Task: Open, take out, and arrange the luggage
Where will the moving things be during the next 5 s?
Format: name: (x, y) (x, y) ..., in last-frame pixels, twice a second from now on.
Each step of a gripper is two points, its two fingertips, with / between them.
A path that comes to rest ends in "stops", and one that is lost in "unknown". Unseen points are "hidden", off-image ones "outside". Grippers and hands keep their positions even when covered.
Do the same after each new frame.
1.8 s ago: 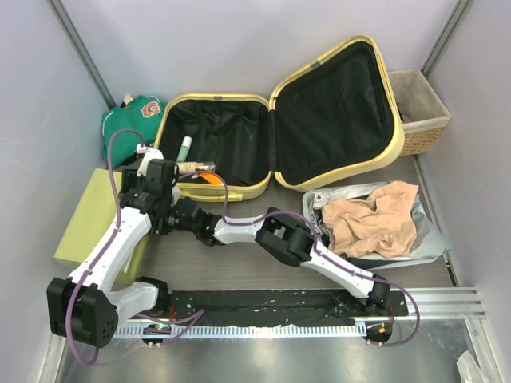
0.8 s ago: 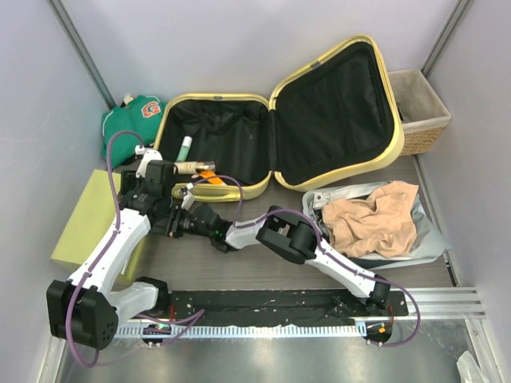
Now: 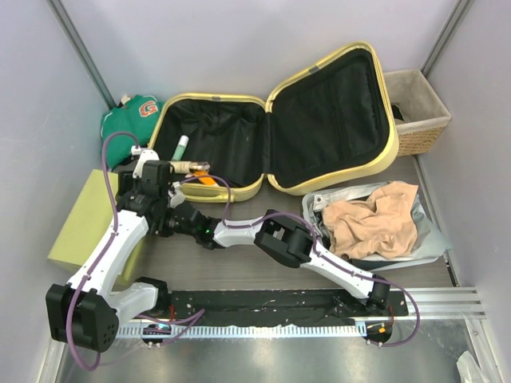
robot's left gripper: (118, 197)/(137, 196) (117, 198)/(135, 197) (119, 198)/(137, 197) (119, 199)/(137, 197) (119, 199)/(137, 197) (117, 199)/(143, 195) (132, 197)/(163, 194) (153, 201)/(179, 209) (144, 192)/(173, 183) (72, 177)/(99, 157) (72, 185)/(95, 165)
robot's right gripper: (136, 226)/(144, 228) (133, 229)/(140, 229) (132, 230)/(139, 230) (130, 231)/(133, 231) (139, 233)/(139, 233) (166, 225)/(179, 221) (204, 181)/(223, 176) (273, 158)/(291, 157) (269, 172)/(286, 167) (248, 186)/(263, 179) (242, 192)/(256, 184)

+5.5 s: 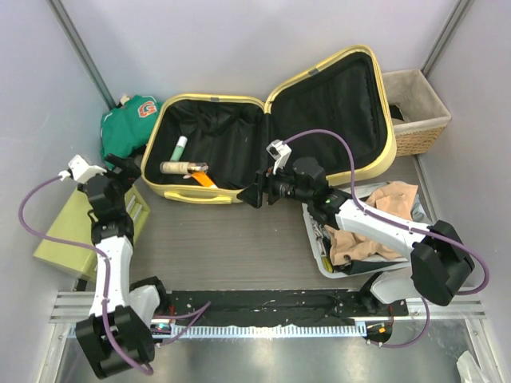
yellow suitcase: (272, 130) (272, 130) (272, 130) (272, 130) (272, 130) (273, 129) (278, 125) (294, 117) (304, 111) (300, 109) (285, 112)
yellow-green drawer box: (92, 226) (92, 226) (92, 226) (92, 226) (95, 219) (101, 206) (107, 198) (125, 187) (141, 180) (148, 180) (150, 184)
mint green tube: (179, 148) (179, 148) (179, 148) (179, 148) hidden hidden (184, 149) (199, 148) (212, 148) (219, 148) (221, 148)
beige bottle with gold cap: (184, 168) (184, 168) (184, 168) (184, 168) (184, 168) (184, 167) (190, 167) (208, 166) (223, 166) (230, 166) (232, 166)
orange tube: (204, 180) (204, 180) (204, 180) (204, 180) (204, 180) (204, 180) hidden hidden (247, 176) (254, 176) (256, 175)
robot's left gripper: (112, 179)/(130, 161) (98, 197)/(118, 173) (53, 245)/(64, 211) (47, 267)/(51, 231) (52, 255)/(60, 223) (57, 231)/(69, 206) (58, 215)/(73, 192) (73, 189)/(93, 171) (97, 175)/(118, 161) (99, 176)/(123, 160) (99, 192)/(124, 173)
robot's right gripper: (238, 195)/(251, 186) (214, 186)/(227, 176) (161, 182)/(172, 173) (154, 198)/(163, 188) (145, 170)/(155, 160) (141, 181)/(151, 171) (148, 192)/(158, 184) (154, 216)/(169, 205) (168, 204)/(186, 199) (176, 207)/(192, 208) (171, 197)/(185, 198)

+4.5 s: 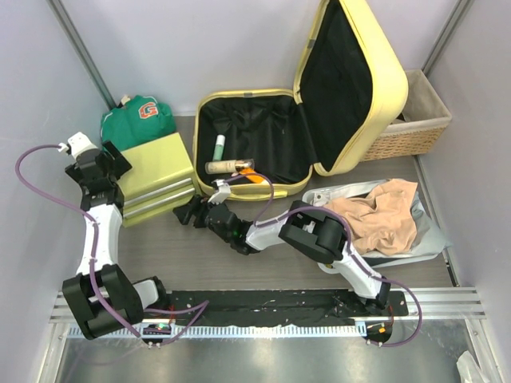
yellow suitcase: (300, 109) (284, 112) (268, 121) (256, 133) (259, 133) (265, 133) (271, 133) stops
yellow-green drawer box: (148, 180) (150, 184) (152, 188) (152, 188) (154, 188) (161, 189) (168, 191) (166, 190) (164, 190) (160, 190) (152, 192)
robot's left gripper: (99, 176)/(123, 160) (99, 192)/(124, 173) (102, 195)/(127, 176) (102, 194)/(127, 175) (102, 196)/(128, 178) (110, 196)/(137, 180) (122, 197)/(153, 188) (157, 179)/(187, 187) (168, 178)/(195, 192) (167, 173)/(193, 188) (156, 172)/(184, 183)
robot's right gripper: (176, 207)/(192, 208) (171, 197)/(185, 198) (173, 193)/(185, 195) (176, 194)/(182, 195) (180, 195)/(182, 196) (188, 198)/(191, 199) (192, 200)/(195, 201) (193, 202)/(196, 204) (193, 202)/(196, 204) (196, 206)/(198, 207) (199, 212)/(201, 213)

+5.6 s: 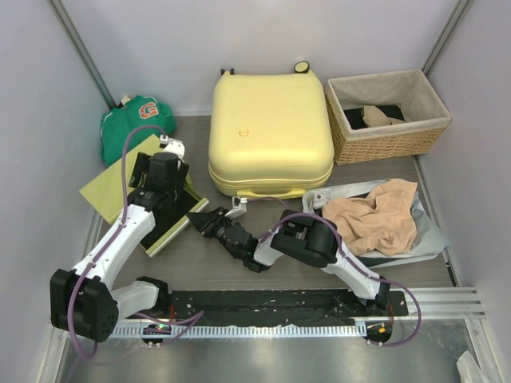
yellow-green drawer box: (142, 194) (130, 195) stops
robot's left gripper: (136, 176)/(166, 182) (119, 180)/(149, 183) (121, 177)/(152, 180) (164, 128)/(198, 129) (198, 135)/(219, 126) (208, 142)/(224, 131) (212, 141)/(225, 129) (226, 124)/(240, 114) (206, 114)/(223, 104) (213, 135)/(226, 123) (221, 133)/(230, 121)
robot's right gripper: (190, 214)/(193, 214) (201, 220)/(201, 220) (206, 224)/(215, 223) (224, 180)/(240, 173) (307, 150)/(327, 151) (315, 156)/(331, 160) (312, 158)/(327, 157) (256, 195)/(270, 186) (255, 190)/(273, 181) stops

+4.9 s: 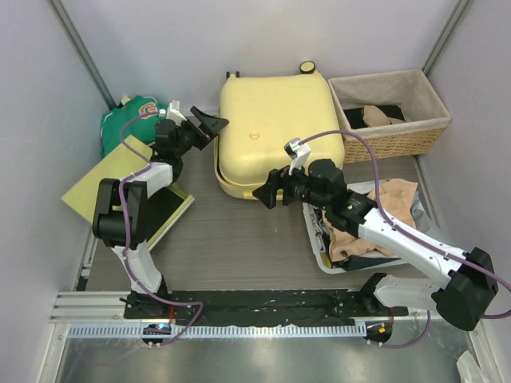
robot's left gripper: (218, 134)/(228, 121) (226, 131)/(234, 119) (226, 121)/(235, 107) (225, 103)/(234, 90) (283, 80)/(287, 79) (270, 95)/(282, 91) (216, 121)/(233, 110) (208, 132)/(226, 120) (221, 133)/(235, 122) (225, 128)/(240, 117) (225, 110)/(239, 98)
robot's right gripper: (254, 192)/(272, 182) (253, 193)/(270, 184) (240, 210)/(257, 197) (231, 217)/(248, 203) (232, 196)/(252, 187) (241, 189)/(261, 181) (248, 187)/(269, 178) (249, 182)/(269, 172) (250, 186)/(270, 178) (251, 184)/(271, 177) (252, 179)/(270, 170)

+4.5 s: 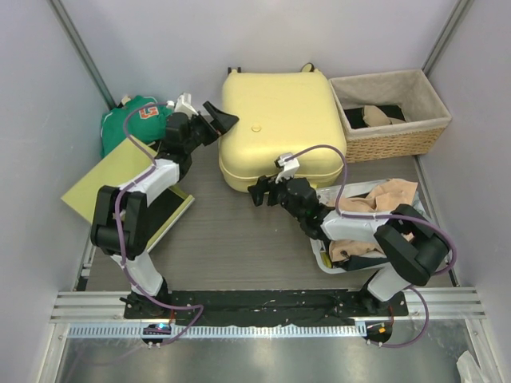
yellow suitcase: (282, 131) (283, 127) (283, 126) (279, 131) (282, 122) (292, 109) (322, 105) (335, 101) (334, 102) (341, 101) (345, 100)
beige bottle with gold cap: hidden hidden (254, 164) hidden (252, 165) (249, 164) (240, 165) stops
robot's left gripper: (225, 129)/(240, 118) (225, 112)/(239, 100) (274, 82)/(281, 79) (288, 106)/(297, 102) (215, 90)/(237, 89) (209, 151)/(233, 147) (212, 163)/(237, 160) (217, 160)/(242, 161) (237, 149)/(259, 159) (235, 149)/(254, 162) (236, 152)/(255, 164)
robot's right gripper: (251, 184)/(271, 177) (252, 180)/(270, 171) (244, 178)/(263, 169) (245, 167)/(268, 161) (261, 156)/(286, 153) (300, 126)/(328, 128) (330, 119)/(359, 125) (340, 123)/(369, 131) (326, 120)/(358, 127) (335, 109)/(364, 122) (341, 113)/(368, 128)

